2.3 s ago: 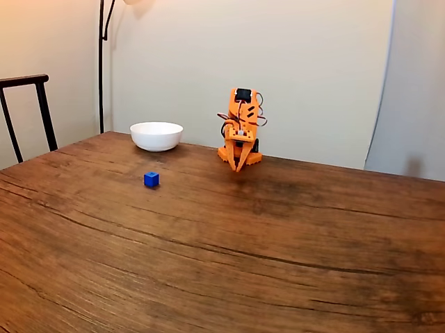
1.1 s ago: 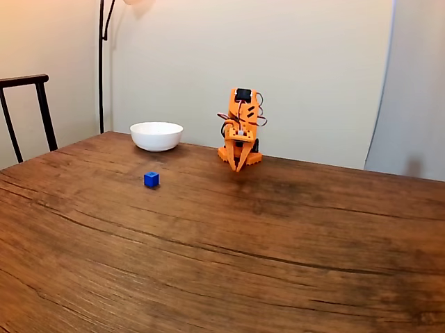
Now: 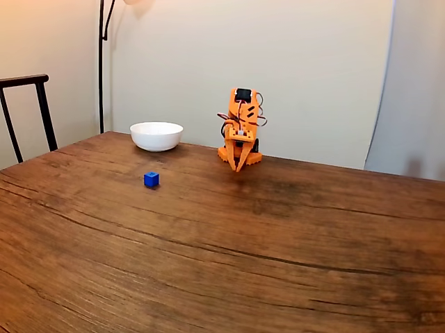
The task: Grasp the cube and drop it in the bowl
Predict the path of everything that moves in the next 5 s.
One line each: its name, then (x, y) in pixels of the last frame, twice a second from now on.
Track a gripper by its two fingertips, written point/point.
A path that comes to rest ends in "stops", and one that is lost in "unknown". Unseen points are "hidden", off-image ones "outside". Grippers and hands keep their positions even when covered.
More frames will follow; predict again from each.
gripper: (237, 168)/(237, 168) (237, 168)/(237, 168) (239, 150)/(239, 150) (212, 107)/(212, 107) (184, 97)/(184, 97) (158, 123)/(156, 122) (146, 144)/(137, 139) (146, 167)/(136, 159) (155, 187)/(144, 175) (150, 190)/(141, 180) (152, 195)/(144, 185)

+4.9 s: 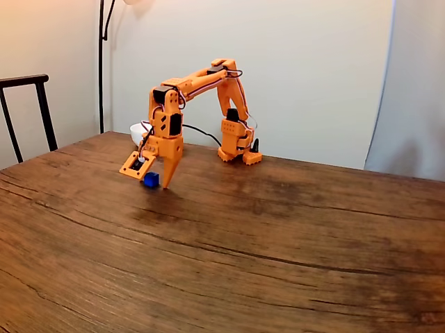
blue cube: (152, 180) (154, 181) (161, 178) (154, 155) (146, 123) (144, 97) (162, 92) hidden hidden hidden hidden
gripper: (152, 195)/(144, 185) (151, 195)/(147, 190) (157, 193)/(154, 190) (146, 165)/(144, 163) (133, 128)/(132, 128) (134, 93)/(136, 95) (152, 81)/(155, 83) (154, 98)/(160, 100) (152, 118)/(160, 122) (154, 115)/(167, 119) (159, 92)/(169, 97)

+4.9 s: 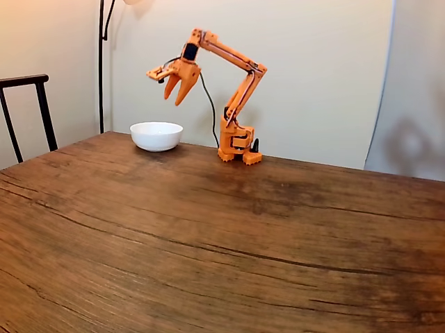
gripper: (159, 99)/(170, 103) (173, 83)/(175, 87) (187, 94)/(184, 96) (209, 86)/(198, 89) (226, 103)/(226, 103) (231, 112)/(231, 112) (230, 122)/(230, 122) (228, 131)/(228, 131) (227, 139)/(227, 139) (233, 153)/(233, 153) (233, 161)/(233, 161)

